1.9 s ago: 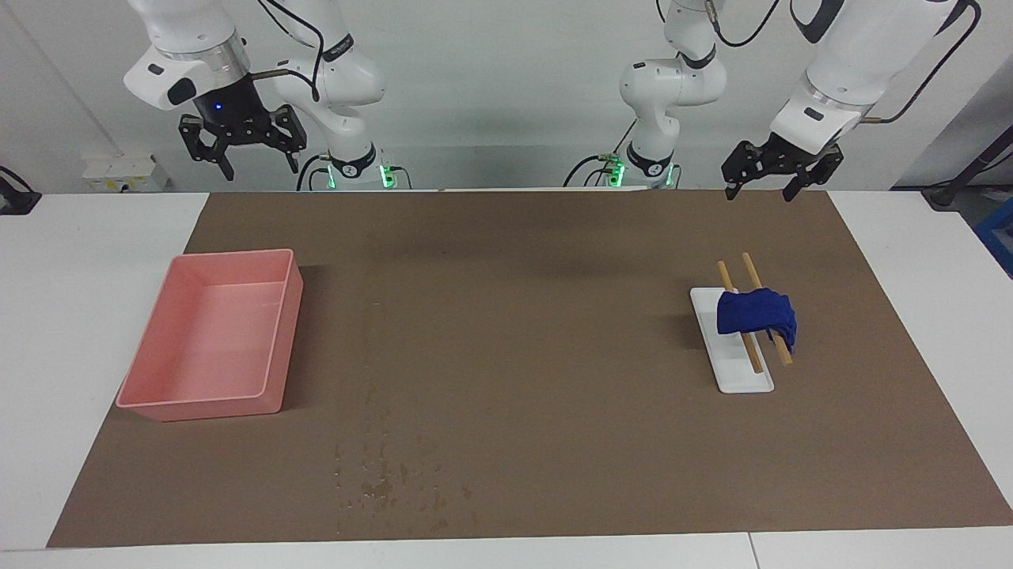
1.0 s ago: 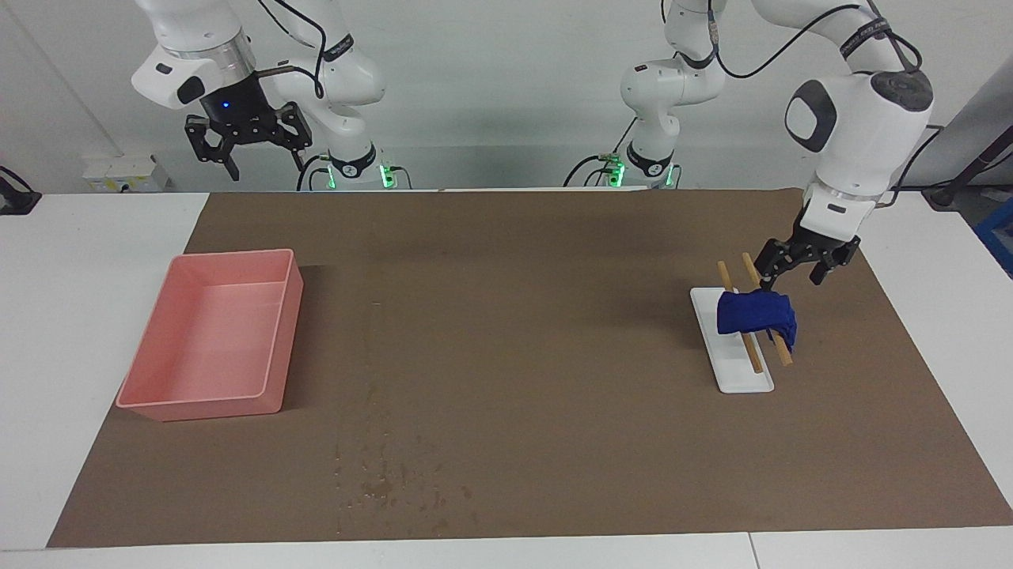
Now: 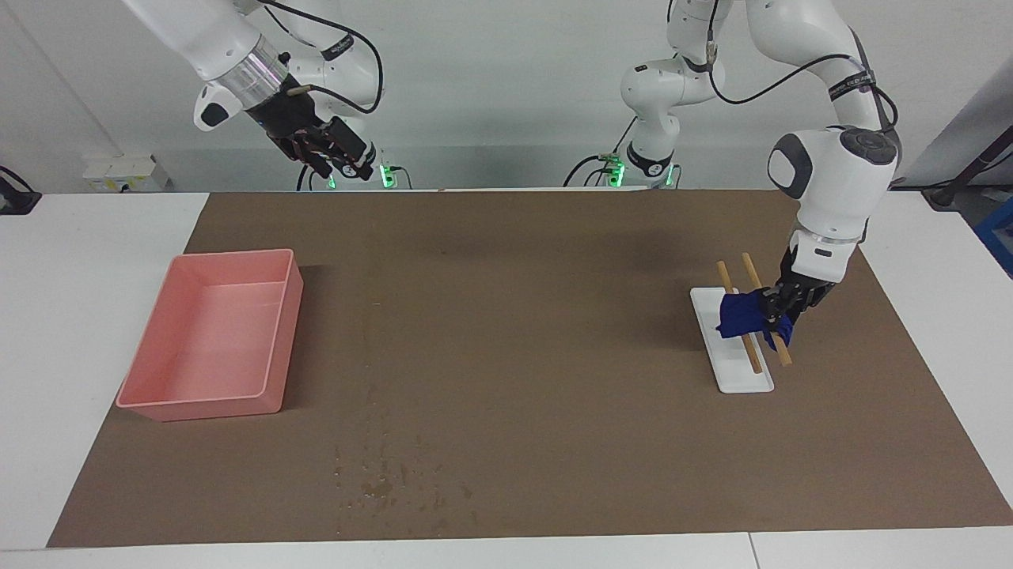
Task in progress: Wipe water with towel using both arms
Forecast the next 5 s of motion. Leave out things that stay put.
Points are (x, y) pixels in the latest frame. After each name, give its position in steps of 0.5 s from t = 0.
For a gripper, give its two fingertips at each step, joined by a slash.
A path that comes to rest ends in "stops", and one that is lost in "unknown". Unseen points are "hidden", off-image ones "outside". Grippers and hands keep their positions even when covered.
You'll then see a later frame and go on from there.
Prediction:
blue towel: (755, 315) (749, 309) (725, 298) (657, 278) (588, 247) (535, 221) (534, 217) (535, 221) (515, 231) (454, 240) (389, 240)
robot's left gripper: (781, 325)/(791, 322) (787, 302)/(792, 300) (741, 285)/(741, 281) (679, 250)/(678, 245) (586, 224)/(585, 219) (540, 193)/(540, 188) (533, 187)/(533, 182) (537, 190)/(537, 184) (568, 219)/(571, 192) (643, 241)/(671, 227) (694, 230)/(747, 227)
robot's right gripper: (353, 184)/(385, 188) (424, 188)/(449, 200) (470, 190)/(486, 207) (491, 198)/(506, 215) (520, 209)/(529, 229) (530, 217)/(542, 238) (536, 227)/(543, 238) (539, 233)/(541, 235) (527, 230)/(530, 231) (443, 225)/(447, 225) (362, 222)/(366, 221)

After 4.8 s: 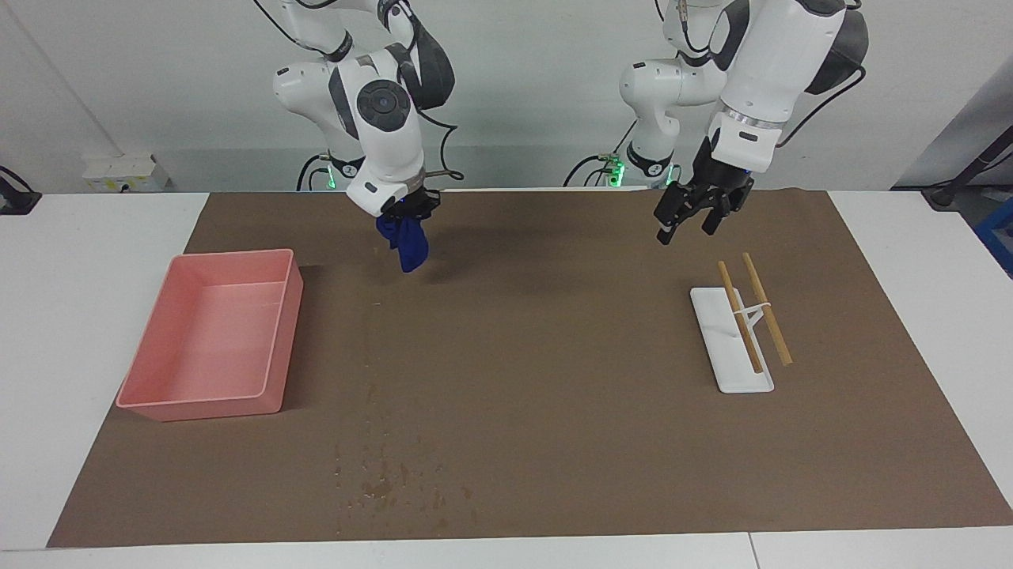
blue towel: (405, 240) (366, 240) (358, 244) (366, 250) (369, 262) (375, 287) (368, 319) (366, 345) (370, 361) (375, 333) (375, 304)
robot's left gripper: (679, 241)/(725, 233) (732, 220)/(787, 218) (730, 203)/(783, 203) stops
robot's right gripper: (390, 220)/(394, 219) (334, 223)/(338, 222) (361, 223)/(365, 222) (370, 239)/(374, 239) (377, 270)/(381, 270) (380, 297)/(384, 296) (367, 329)/(371, 328) (368, 361)/(372, 361) (376, 377)/(380, 376) (391, 332)/(395, 331) (386, 283)/(389, 283)

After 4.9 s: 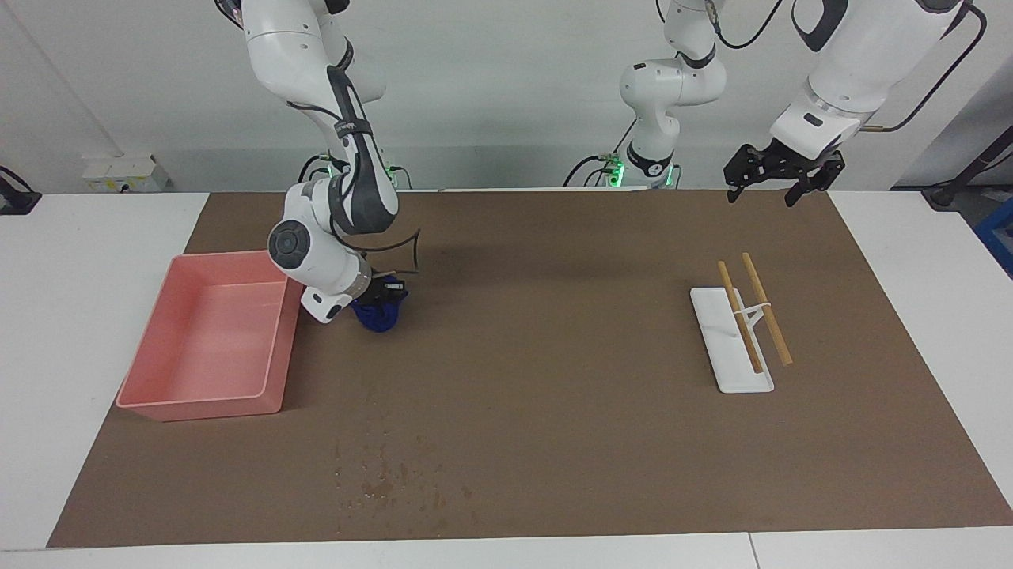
blue towel: (377, 307) (364, 280) (361, 245) (343, 209) (238, 206) (211, 265) (233, 307) (245, 320) stops
robot's right gripper: (389, 290)/(392, 289) (349, 265)/(353, 264) (361, 233)/(365, 233) (316, 176)/(320, 175) (221, 185)/(227, 185) (204, 255)/(210, 254) (182, 266)/(217, 258) (140, 207)/(208, 195) (221, 180)/(280, 174) (254, 213)/(310, 205) (259, 219)/(315, 212)

